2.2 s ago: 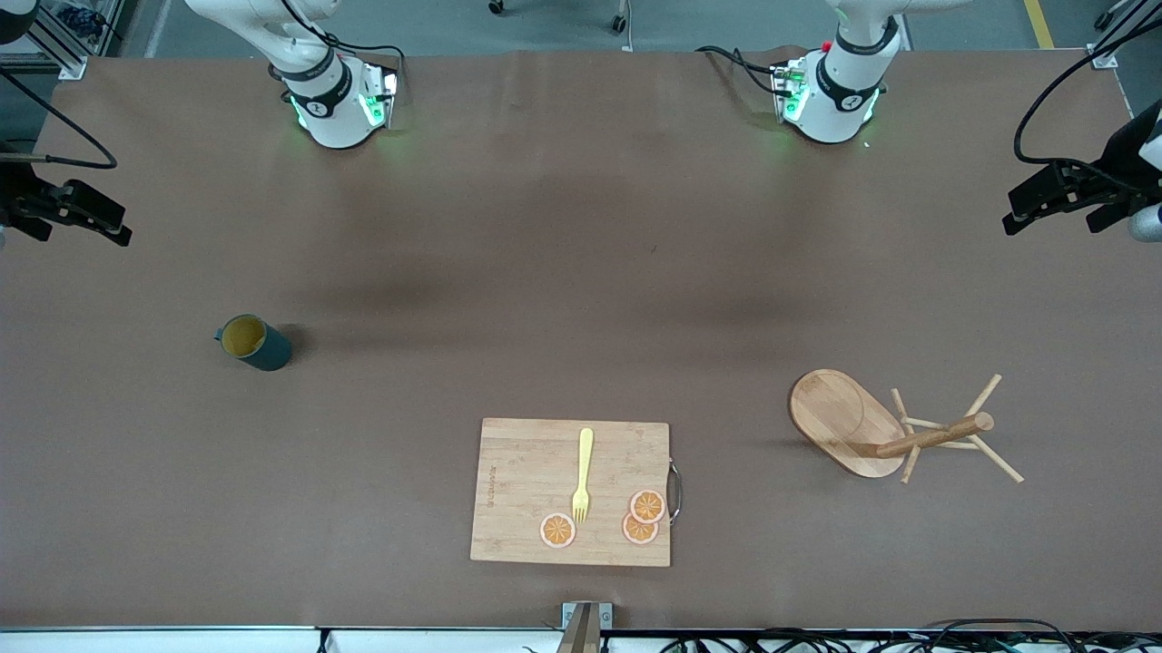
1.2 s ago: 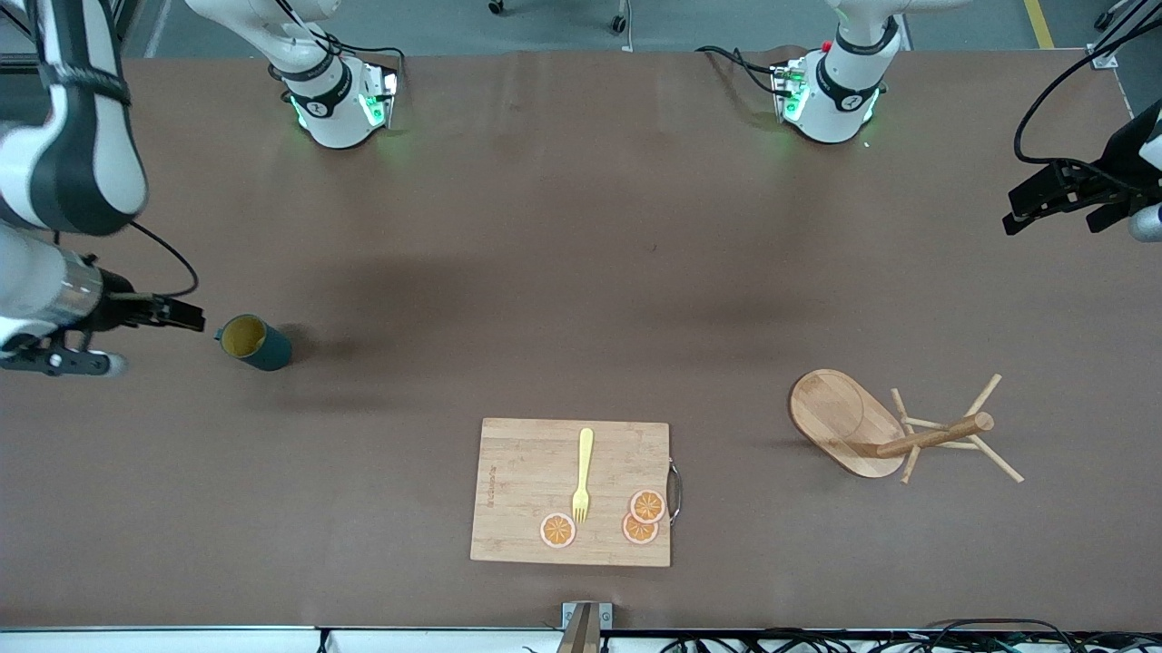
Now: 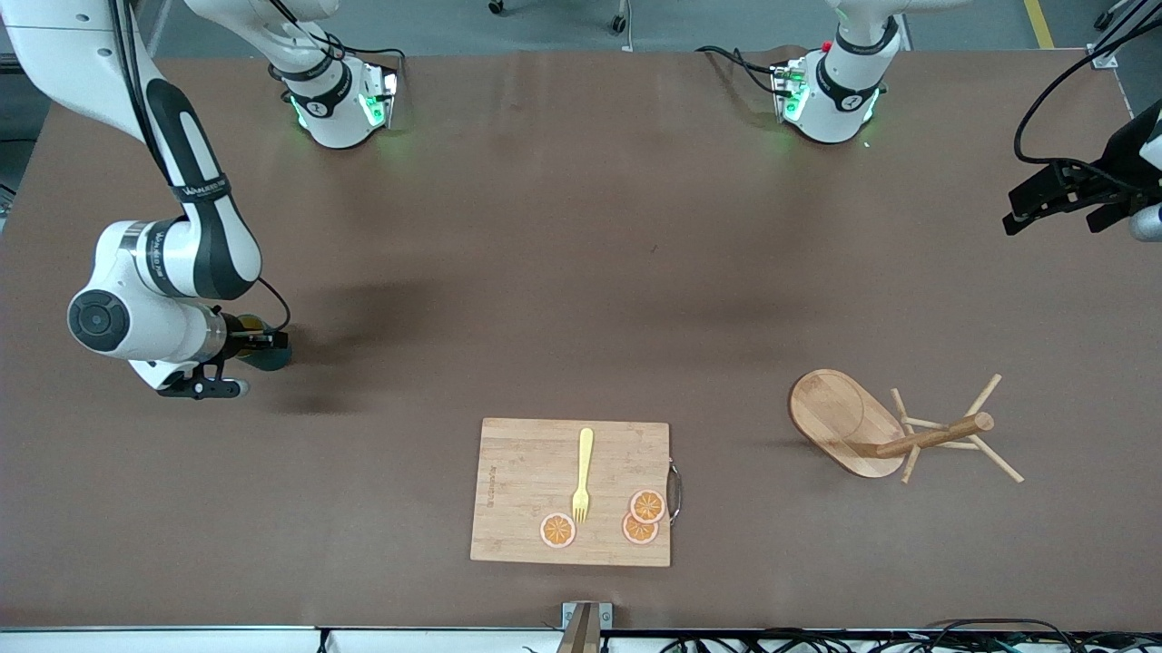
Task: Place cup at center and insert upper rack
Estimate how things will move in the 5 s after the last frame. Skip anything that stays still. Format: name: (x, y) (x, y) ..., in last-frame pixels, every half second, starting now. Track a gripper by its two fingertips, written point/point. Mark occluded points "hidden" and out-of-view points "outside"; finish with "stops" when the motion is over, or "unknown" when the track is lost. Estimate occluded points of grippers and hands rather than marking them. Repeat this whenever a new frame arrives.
dark teal mug: (254, 341) (254, 341) (254, 341) (297, 351) hidden hidden (583, 305) stops
robot's left gripper: (1009, 229)/(1086, 226) (1009, 229)/(1086, 226) (1009, 229)/(1086, 226) (1008, 229)/(1085, 226) (1008, 229)/(1085, 226) (1008, 229)/(1085, 226) (1008, 229)/(1085, 226) (1007, 228)/(1084, 226) (941, 220)/(1018, 219) (781, 181)/(856, 180) (627, 162)/(696, 162)
robot's right gripper: (240, 341)/(280, 341) (246, 336)/(276, 337) (263, 336)/(265, 336) (290, 341)/(292, 341) (444, 317)/(446, 317) (562, 295)/(565, 295) (606, 293)/(608, 293) (596, 294)/(626, 293) (491, 291)/(553, 300) (263, 359)/(325, 375) (171, 369)/(232, 387)

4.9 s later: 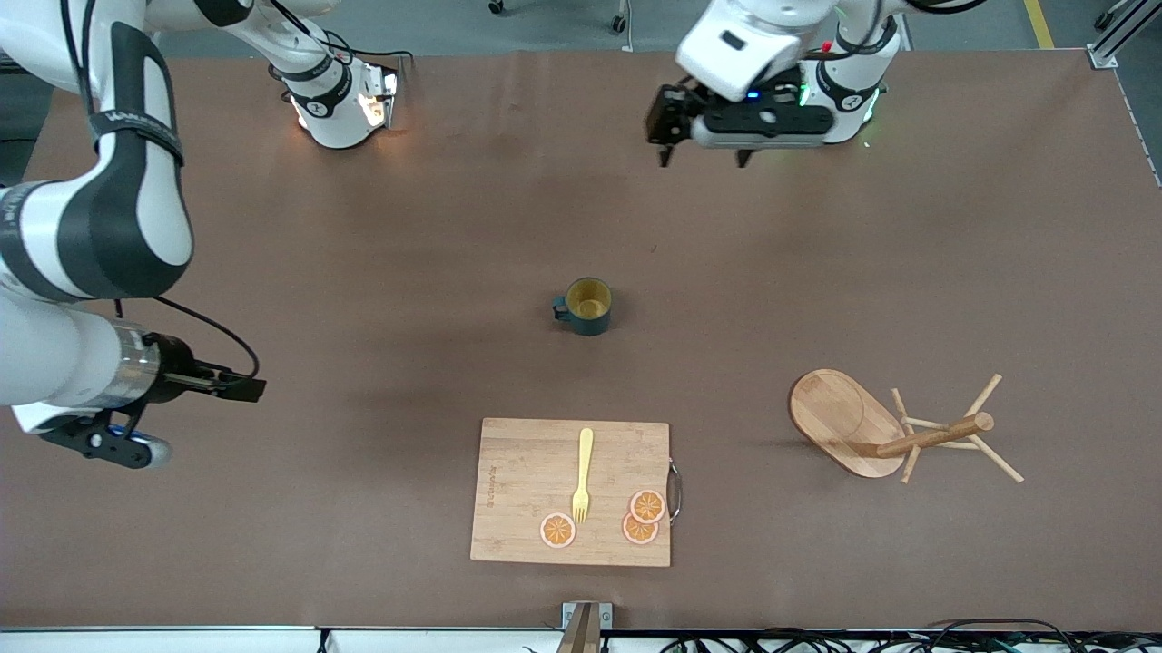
robot's left gripper: (662, 161)/(733, 162) (540, 172)/(604, 169) (505, 191)/(562, 183) (492, 220)/(542, 213) (517, 261)/(564, 250) (518, 270)/(563, 262) (513, 279)/(559, 274) (522, 298)/(567, 293) (517, 303)/(561, 299) (518, 309)/(558, 305) (517, 313)/(557, 310)
robot's right gripper: (195, 367)/(255, 386) (76, 374)/(141, 386) (0, 320)/(74, 325) (30, 291)/(102, 295) (50, 275)/(121, 278) (53, 276)/(124, 278) (56, 277)/(128, 278) stops

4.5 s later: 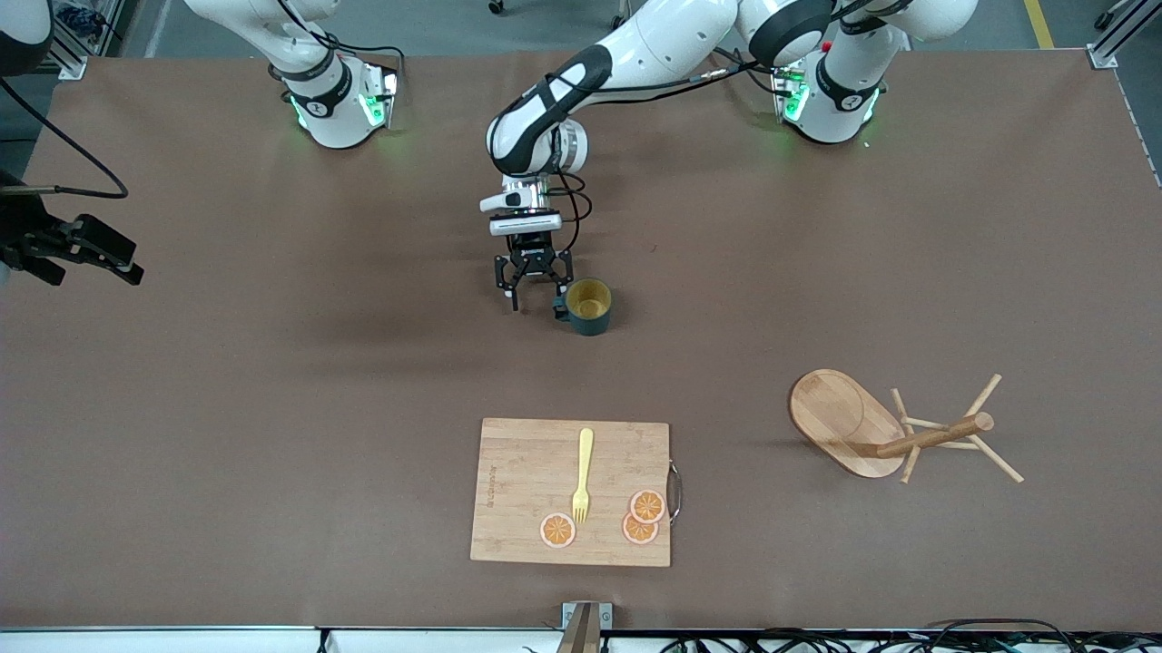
dark teal mug: (585, 307) (585, 307) (584, 307) (579, 310) (569, 310) (561, 305) (569, 307) (624, 316) (679, 324) (730, 333) (793, 360)
robot's left gripper: (518, 309)/(558, 306) (517, 313)/(557, 310) (519, 317)/(559, 313) (532, 323)/(552, 321) (539, 323)/(541, 323) (531, 321)/(533, 321) (528, 320)/(531, 319) (562, 329)/(565, 327) (608, 340)/(610, 338) (706, 372)/(706, 369) (783, 404)/(783, 400)
robot's right gripper: (63, 278)/(136, 278) (64, 278)/(136, 278) (79, 279)/(152, 277) (78, 279)/(150, 277) (75, 279)/(148, 277) (66, 280)/(139, 280) (54, 278)/(127, 279) (56, 259)/(129, 259) (51, 263)/(125, 263) stops

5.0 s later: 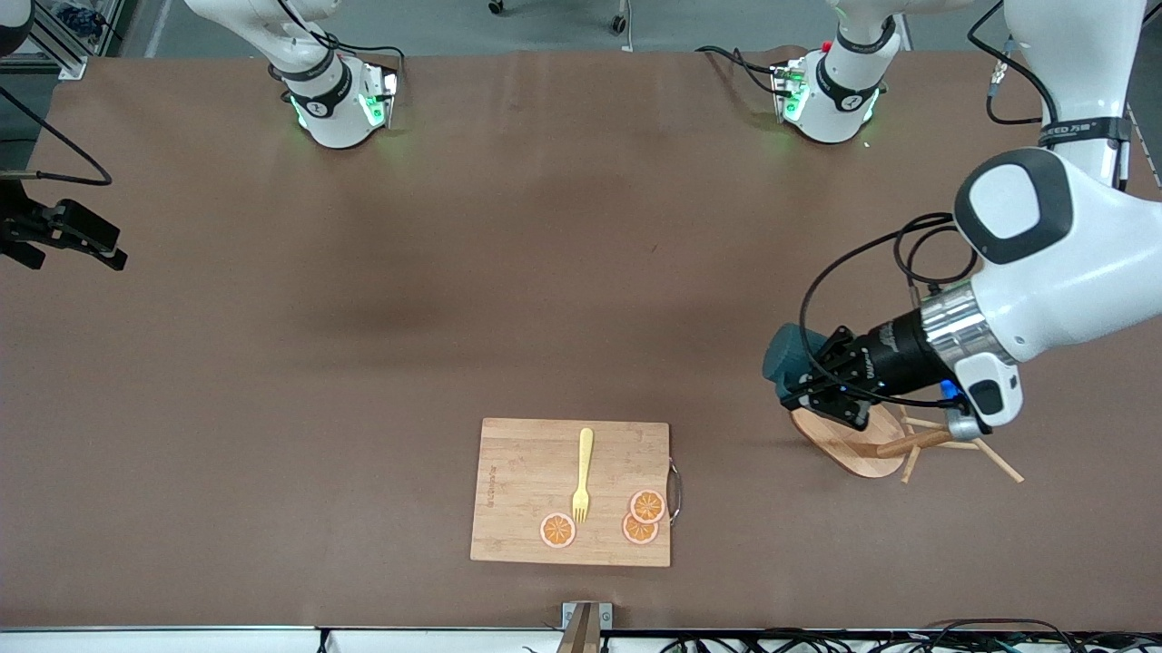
dark teal mug: (795, 361) (832, 383) (843, 395) (856, 402) (871, 405) (890, 410) (895, 429) stops
robot's left gripper: (785, 404)/(785, 401) (828, 427)/(828, 424) (838, 440)/(837, 436) (860, 447)/(859, 444) (875, 451)/(874, 448) (899, 457)/(898, 453) (920, 471)/(911, 445) (966, 471)/(947, 410) (995, 400)/(996, 344) (1003, 317)/(1040, 285) (1033, 273)/(1098, 266)

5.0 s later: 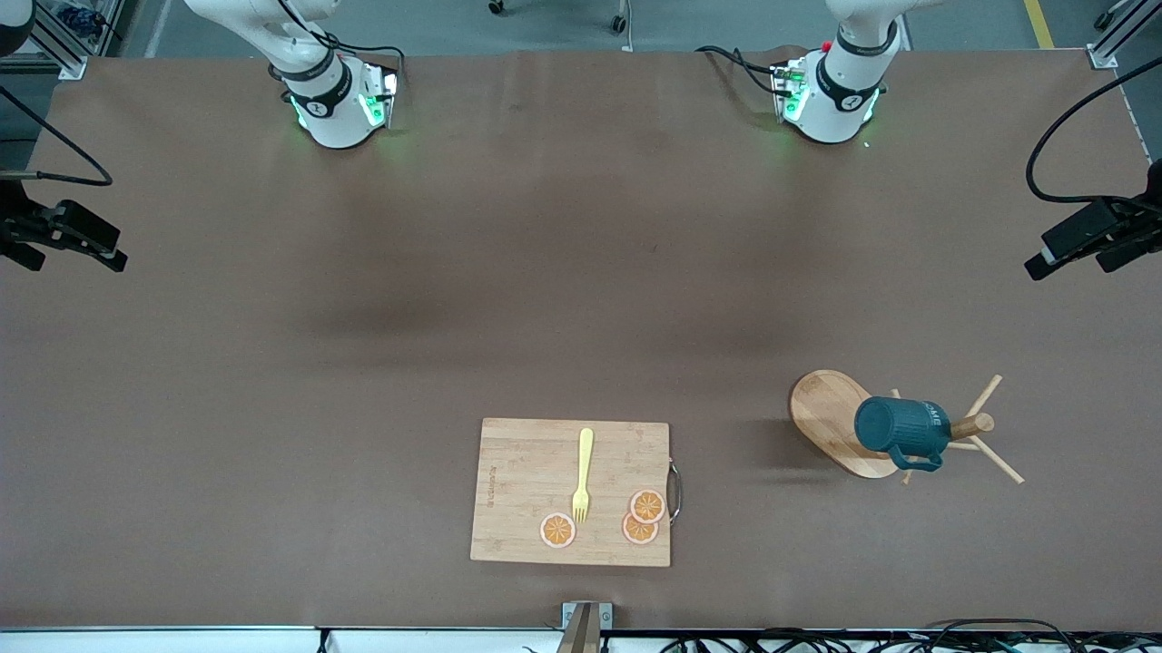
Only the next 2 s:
robot's left gripper: (1032, 273)/(1098, 266) (1022, 255)/(1095, 260) (1012, 253)/(1089, 260) (985, 250)/(1064, 260) (1009, 253)/(1088, 260)

